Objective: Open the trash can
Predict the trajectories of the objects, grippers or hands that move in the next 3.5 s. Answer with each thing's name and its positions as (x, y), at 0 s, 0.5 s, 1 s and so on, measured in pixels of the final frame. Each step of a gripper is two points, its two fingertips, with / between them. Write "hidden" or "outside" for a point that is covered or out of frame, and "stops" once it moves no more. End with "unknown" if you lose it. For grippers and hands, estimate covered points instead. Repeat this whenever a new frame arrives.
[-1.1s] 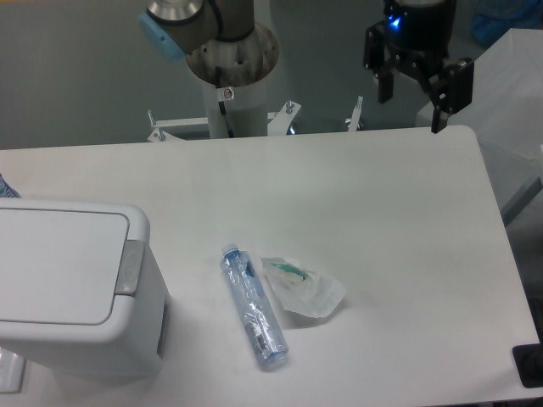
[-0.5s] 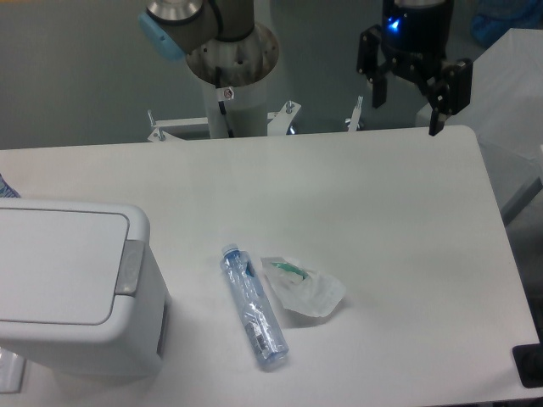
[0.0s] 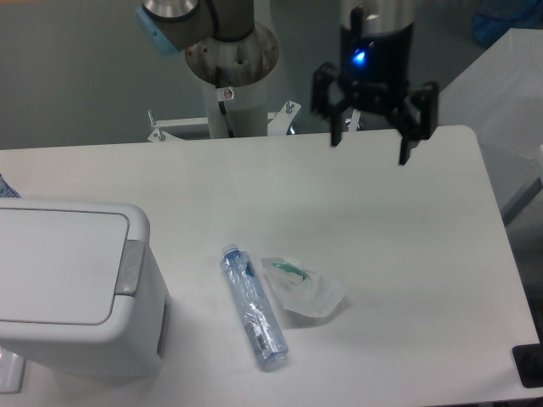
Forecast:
gripper: (396, 176)/(331, 159) (319, 230)/(247, 228) (254, 258)/(183, 262) (222, 281)/(154, 290) (207, 285)/(139, 294) (203, 287)/(135, 296) stops

